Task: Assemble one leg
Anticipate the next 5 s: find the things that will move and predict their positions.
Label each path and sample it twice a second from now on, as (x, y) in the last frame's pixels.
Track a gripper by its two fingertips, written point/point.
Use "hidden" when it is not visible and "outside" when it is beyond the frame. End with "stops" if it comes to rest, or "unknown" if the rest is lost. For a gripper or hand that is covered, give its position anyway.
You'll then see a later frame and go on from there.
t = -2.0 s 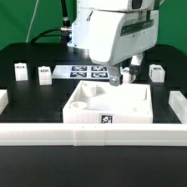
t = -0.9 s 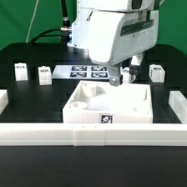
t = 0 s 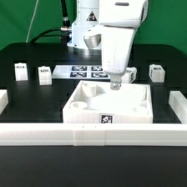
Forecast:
white square tabletop: (111, 103) (111, 103) (110, 103) (110, 104) (110, 105) (115, 107) (135, 110) (137, 110) stops
gripper: (116, 87)/(118, 75) (117, 91)/(118, 81) (116, 96)/(118, 85) (116, 93)/(117, 88) (116, 91)/(117, 90) (116, 91)/(116, 90) (129, 94)/(128, 93) (135, 94)/(135, 93) (136, 98)/(133, 90) (136, 100)/(132, 89) (135, 81)/(135, 72)

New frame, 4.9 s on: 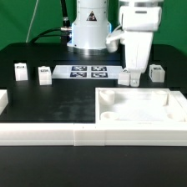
white table leg with tags: (157, 73) (157, 73) (157, 73) (157, 73) (157, 73) (157, 73) (157, 73) (157, 73) (157, 73) (156, 73) (155, 66)
gripper: (135, 88)/(134, 78) (136, 68)/(138, 61) (128, 69)/(141, 63) (133, 68)/(157, 65) (135, 67)/(161, 65) (140, 64)/(164, 63) (140, 66)/(164, 65) (143, 69)/(166, 68) (143, 72)/(166, 72) (149, 72)/(160, 72) (149, 72)/(160, 72)

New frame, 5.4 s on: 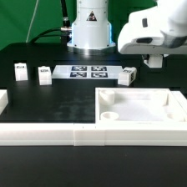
white table leg with tags: (155, 60) (157, 62) (159, 62) (162, 57) (162, 57) (161, 57) (162, 64) (169, 66) (173, 64) (176, 66) (179, 70)
gripper: (148, 59)/(159, 59) (150, 64)/(162, 64) (153, 59)/(165, 58) (156, 54)/(168, 52) (152, 55)/(164, 54) (153, 54)/(166, 53) (149, 64)/(161, 63) (162, 65)/(175, 63) (167, 59)/(180, 58) (167, 59)/(181, 57) (175, 65)/outside

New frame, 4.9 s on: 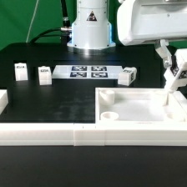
white square tabletop: (138, 110) (138, 110) (138, 110) (138, 109) (135, 109) (132, 108) stops
white table leg with tags: (179, 70) (178, 70) (175, 84) (178, 92) (180, 95) (177, 96) stops
gripper: (174, 66)/outside (171, 65)/(185, 64) (169, 77)/(185, 76) (171, 87)/(185, 85) (175, 88)/outside (168, 92)/(183, 91) (167, 93)/(183, 91) (158, 95)/outside (159, 90)/outside (160, 88)/outside (158, 91)/outside

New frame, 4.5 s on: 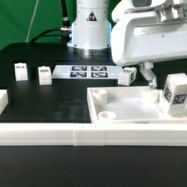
white square tabletop: (132, 108) (132, 108) (133, 107) (137, 105) stops
white table leg with tags: (175, 96) (175, 96) (176, 96) (177, 95) (175, 95) (174, 93) stops
gripper: (160, 88)/outside (158, 91)/outside (165, 91)/outside (169, 90)/(185, 85) (166, 88)/(184, 86) (167, 85)/(183, 88) (175, 84)/outside (164, 84)/outside (155, 91)/outside (153, 90)/outside (152, 92)/(179, 86)

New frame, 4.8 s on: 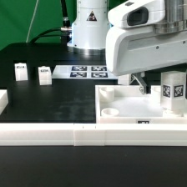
gripper: (149, 93)/(183, 85) (158, 91)/(174, 88) (162, 90)/(179, 89) (169, 89)/(185, 91) (173, 89)/(185, 93) (164, 88)/outside (157, 93)/outside (160, 93)/outside (167, 91)/(183, 87) (167, 91)/(184, 89) (169, 89)/(185, 91)

